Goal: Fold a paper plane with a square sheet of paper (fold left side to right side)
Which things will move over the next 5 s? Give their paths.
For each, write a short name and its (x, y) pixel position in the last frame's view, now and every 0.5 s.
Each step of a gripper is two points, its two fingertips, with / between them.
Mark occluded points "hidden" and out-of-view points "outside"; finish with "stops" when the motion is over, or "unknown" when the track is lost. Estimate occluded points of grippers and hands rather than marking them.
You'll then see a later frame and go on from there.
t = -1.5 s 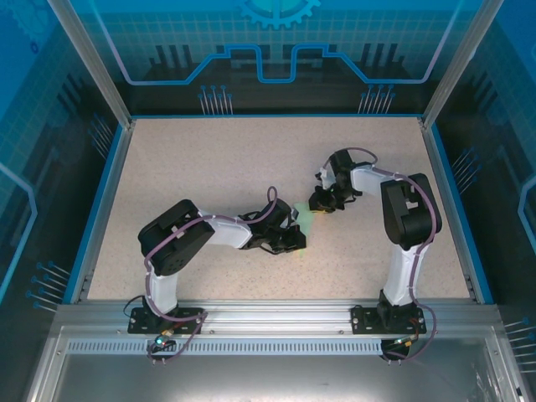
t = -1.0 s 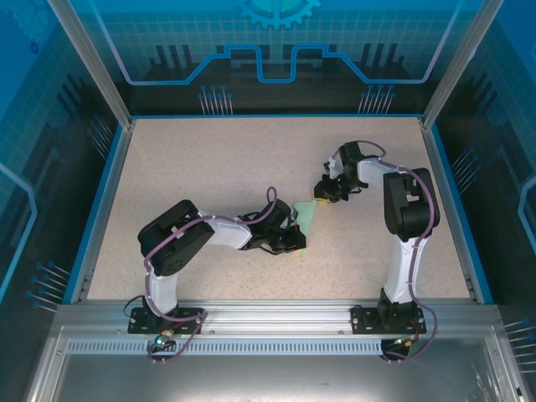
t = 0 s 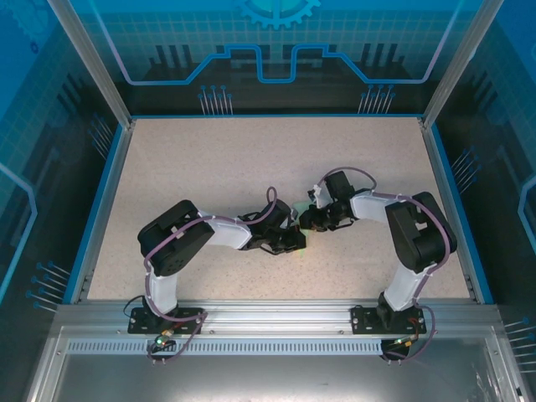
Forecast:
robot's left gripper: (303, 247)/(304, 247) (302, 248)/(303, 248) (298, 255)/(299, 255) (298, 255)/(300, 254) (305, 255)/(308, 254) (301, 256)/(305, 256) (299, 261)/(302, 260) (286, 248)/(296, 248) (258, 239)/(273, 239) (253, 240)/(269, 239) (246, 238)/(269, 237)
robot's right gripper: (299, 227)/(302, 228) (300, 230)/(303, 231) (300, 230)/(302, 231) (299, 230)/(302, 231) (299, 230)/(302, 231) (300, 230)/(302, 231) (299, 230)/(302, 230) (305, 210)/(315, 210) (306, 236)/(320, 234) (304, 236)/(317, 234) (299, 229)/(313, 227)

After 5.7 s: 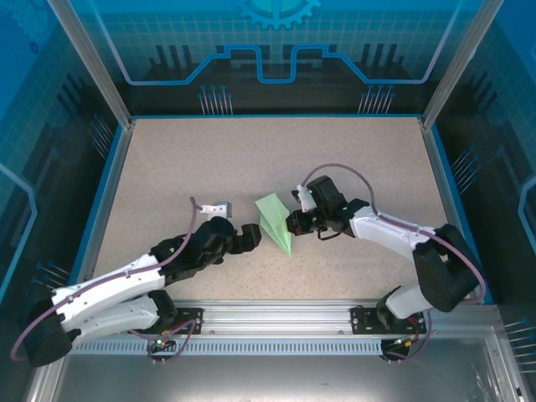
green paper plane: (276, 221) (291, 231) (291, 231) (291, 231) (293, 226) (296, 218) (300, 210) (303, 203) stops
robot's left gripper: (228, 232)/(256, 230) (216, 239)/(242, 234) (217, 240)/(244, 236) (217, 240)/(244, 237) (218, 240)/(245, 237) (233, 241)/(259, 242) (239, 242)/(265, 244) (240, 239)/(267, 241) (214, 223)/(240, 216) (177, 202)/(209, 198) (173, 200)/(204, 200)
robot's right gripper: (287, 226)/(287, 226) (299, 237)/(303, 237) (296, 232)/(307, 229) (289, 241)/(298, 238) (292, 242)/(294, 241) (297, 200)/(299, 200) (300, 210)/(306, 210) (297, 206)/(312, 205) (323, 196)/(354, 194) (364, 212)/(394, 214) (352, 194)/(381, 191)

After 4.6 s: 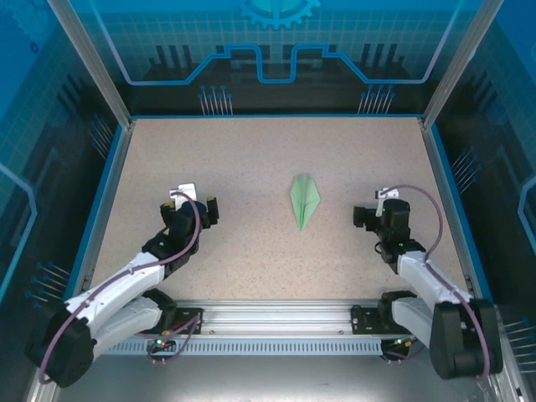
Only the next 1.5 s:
robot's right gripper: (361, 208)/(391, 209) (351, 193)/(379, 189) (346, 188)/(373, 184) (346, 188)/(374, 184)

